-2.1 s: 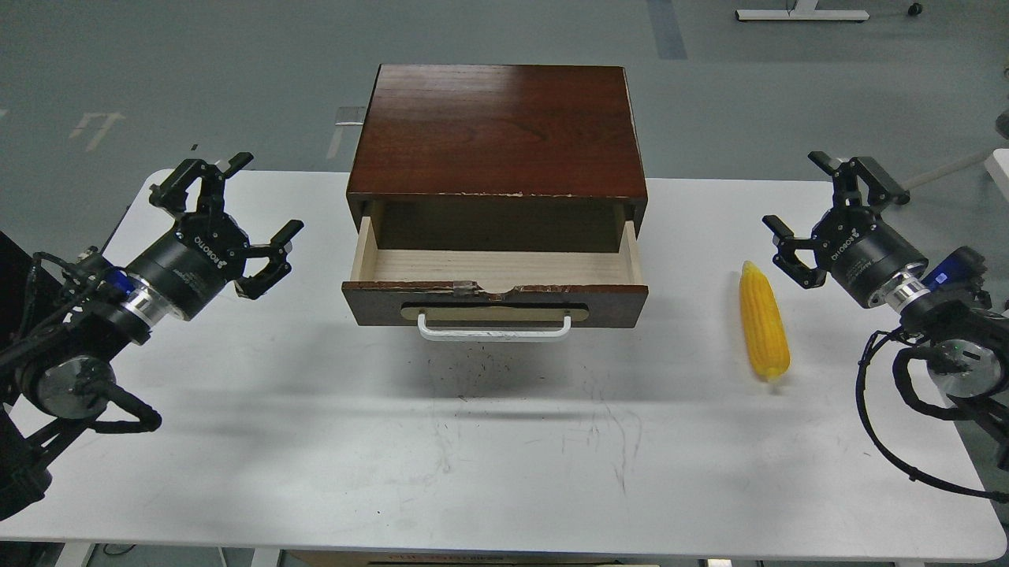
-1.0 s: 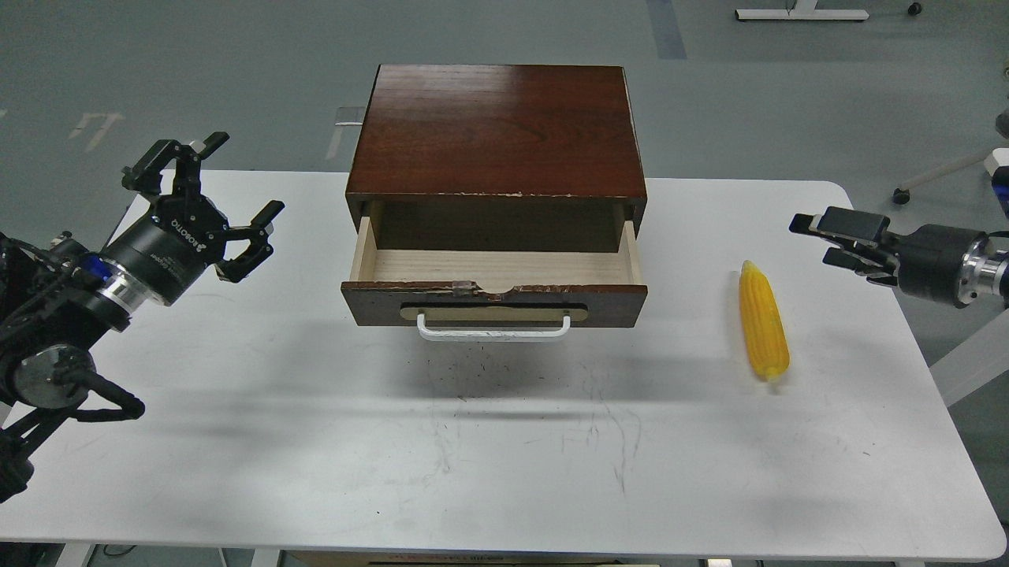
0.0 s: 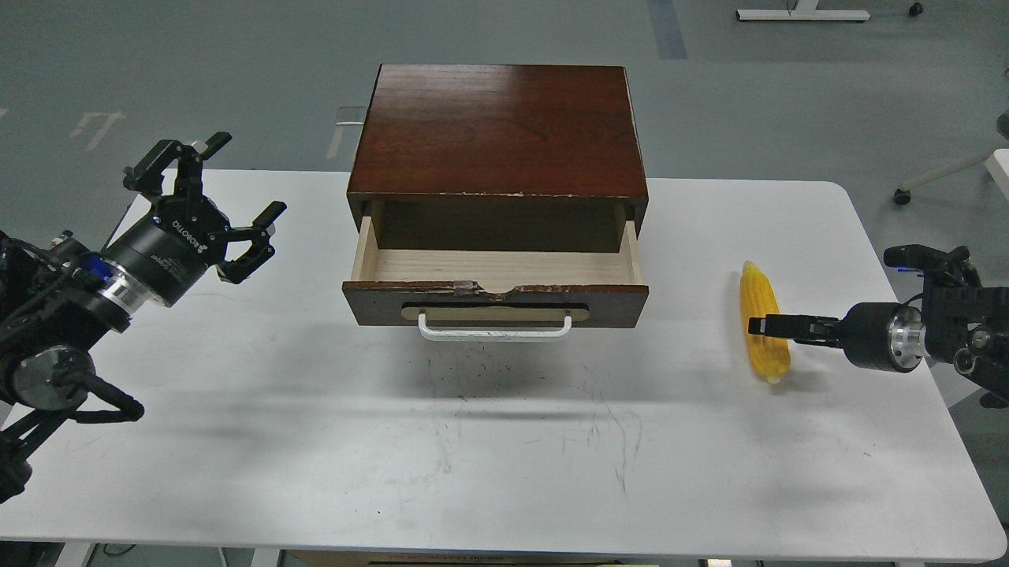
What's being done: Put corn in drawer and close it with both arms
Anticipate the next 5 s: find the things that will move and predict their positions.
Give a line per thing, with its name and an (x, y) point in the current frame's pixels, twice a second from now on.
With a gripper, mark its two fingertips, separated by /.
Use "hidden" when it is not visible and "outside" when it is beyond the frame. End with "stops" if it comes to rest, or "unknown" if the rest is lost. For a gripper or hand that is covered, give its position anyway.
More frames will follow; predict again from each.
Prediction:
yellow corn cob: (765, 321) (760, 321) (696, 277) (608, 239) (520, 202) (508, 233) (512, 258) (510, 268) stops
robot's left gripper: (223, 134)/(276, 196) (223, 134)/(276, 196) (218, 129)/(272, 191) (214, 124)/(269, 188) (209, 121)/(264, 186) (203, 120)/(259, 185) (203, 120)/(259, 185) (208, 122)/(264, 187) (205, 124)/(260, 189) (175, 79)/(231, 148) (471, 172)/(457, 174)
robot's right gripper: (758, 328)/(793, 335) (766, 334)/(772, 335) (741, 154)/(747, 154) (573, 147)/(581, 140) (561, 218)/(566, 206) (534, 264)/(545, 220) (509, 235)/(537, 176) (632, 35)/(666, 60) (775, 124)/(758, 181) (780, 157)/(749, 214) (777, 166)/(747, 222)

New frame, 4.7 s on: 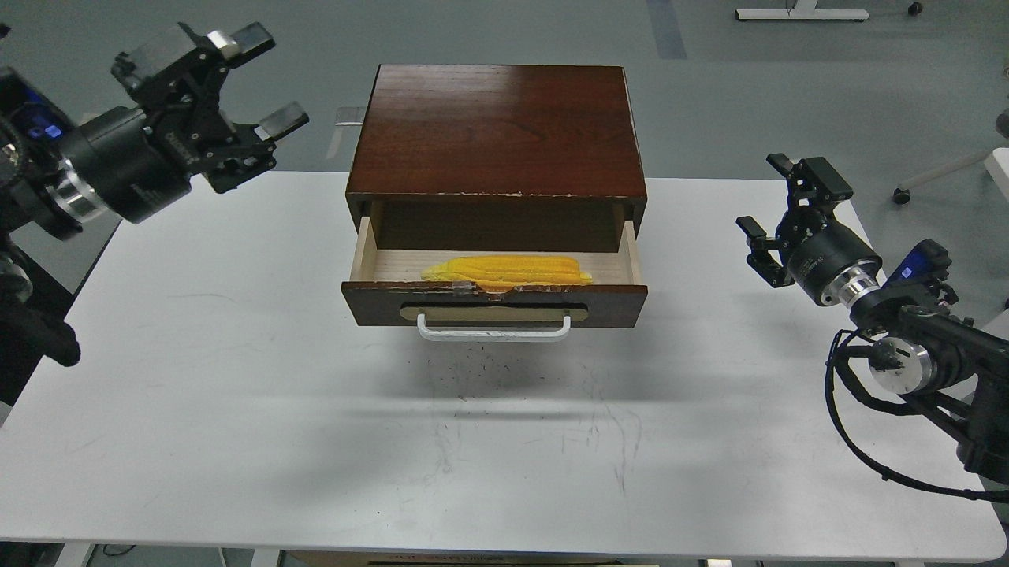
yellow corn cob: (508, 274) (508, 274) (508, 274) (508, 274) (508, 274) (507, 267) (505, 250) (504, 232) hidden hidden hidden
wooden drawer with white handle: (495, 277) (495, 277) (495, 277) (495, 277) (495, 277) (494, 271) (494, 256) (494, 240) (495, 223) (496, 211) (497, 208)
robot's left gripper: (281, 37)/(313, 107) (549, 316)/(522, 270) (535, 405)/(535, 405) (512, 378)/(512, 378) (501, 360)/(501, 360) (492, 346)/(492, 346) (482, 320)/(482, 320) (472, 297)/(472, 297) (463, 272)/(463, 272) (446, 256)/(446, 256) (446, 258)/(446, 258)
robot's right gripper: (778, 160)/(748, 217) (778, 174)/(748, 231) (781, 178)/(752, 234) (781, 178)/(752, 234) (783, 179)/(754, 235) (780, 187)/(752, 242) (781, 188)/(753, 243) (781, 192)/(753, 248) stops

